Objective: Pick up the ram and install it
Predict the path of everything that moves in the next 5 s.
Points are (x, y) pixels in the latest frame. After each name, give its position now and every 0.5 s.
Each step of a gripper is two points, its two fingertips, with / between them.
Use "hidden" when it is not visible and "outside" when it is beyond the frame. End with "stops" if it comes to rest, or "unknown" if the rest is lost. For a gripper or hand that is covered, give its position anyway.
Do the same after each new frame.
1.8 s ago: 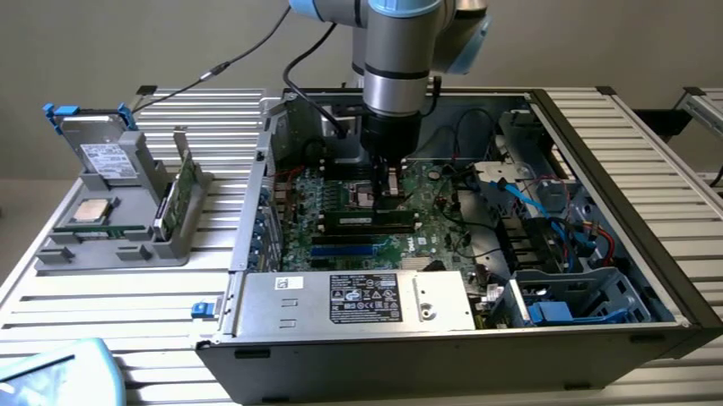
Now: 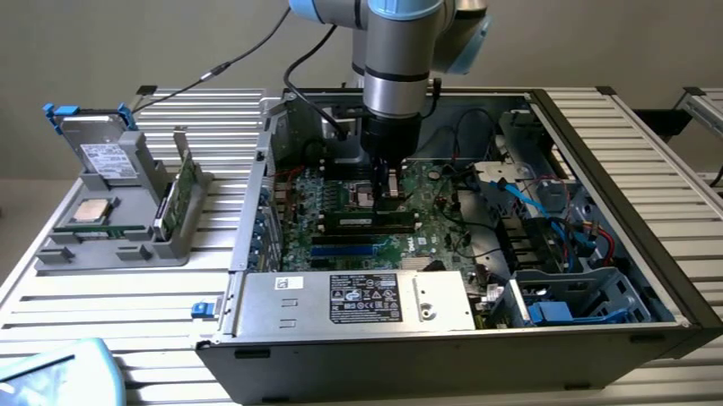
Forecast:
gripper: (379, 220)/(379, 221) (379, 220)/(379, 222) (379, 220)/(379, 222) (377, 215)/(381, 226) (377, 208)/(382, 225) (376, 203)/(381, 221) (375, 204)/(379, 219) (376, 208)/(378, 216) stops

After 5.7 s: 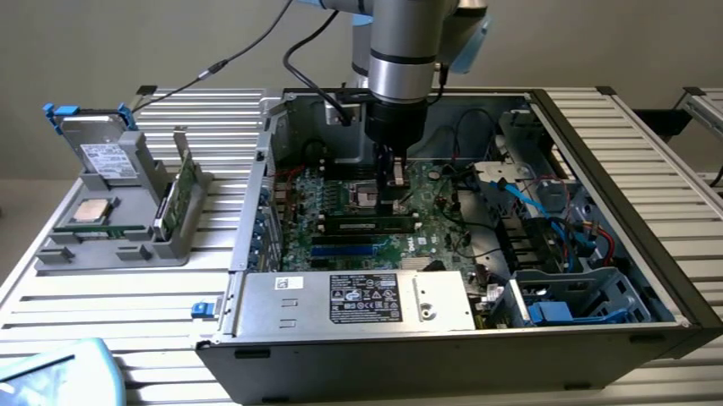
gripper: (385, 212)/(385, 212) (393, 211)/(393, 211) (393, 213)/(393, 213) (393, 216)/(393, 216) (393, 217)/(393, 217) (393, 214)/(393, 214) (385, 214)/(385, 214) (376, 214)/(376, 214) (369, 214)/(369, 214) stops

